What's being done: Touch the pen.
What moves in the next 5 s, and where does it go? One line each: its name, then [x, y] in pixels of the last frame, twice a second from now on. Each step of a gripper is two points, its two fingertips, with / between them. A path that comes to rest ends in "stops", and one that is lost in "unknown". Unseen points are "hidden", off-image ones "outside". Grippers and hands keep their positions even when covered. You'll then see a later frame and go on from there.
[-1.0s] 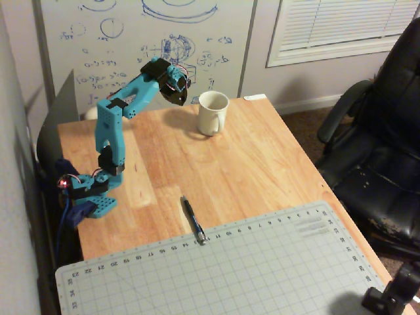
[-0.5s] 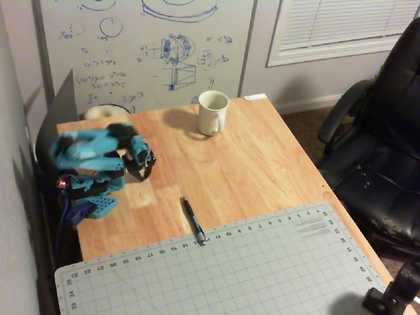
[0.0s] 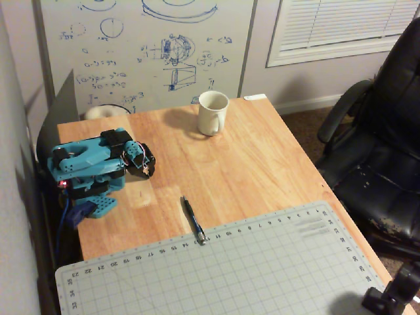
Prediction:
blue and black pen: [194, 220] [194, 220] [194, 220] [194, 220] [194, 220] [194, 220] [194, 220] [193, 221] [187, 222] [184, 224] [183, 224]
robot gripper: [148, 177]/[150, 176] [148, 177]/[150, 176] [148, 177]/[150, 176] [148, 177]/[150, 176] [171, 174]/[173, 173] [189, 194]/[193, 192] [196, 209]/[200, 207] [197, 214]/[200, 212] [194, 216]/[197, 215] [196, 214]/[199, 214] [189, 202]/[192, 201]

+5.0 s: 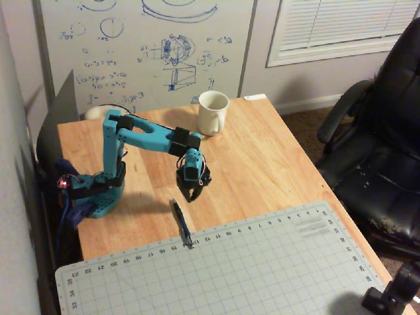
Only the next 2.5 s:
robot gripper: [189, 202]/[192, 201] [186, 205]/[190, 204] [187, 207]/[190, 206] [185, 209]/[188, 208] [182, 211]/[185, 210] [180, 213]/[183, 212]

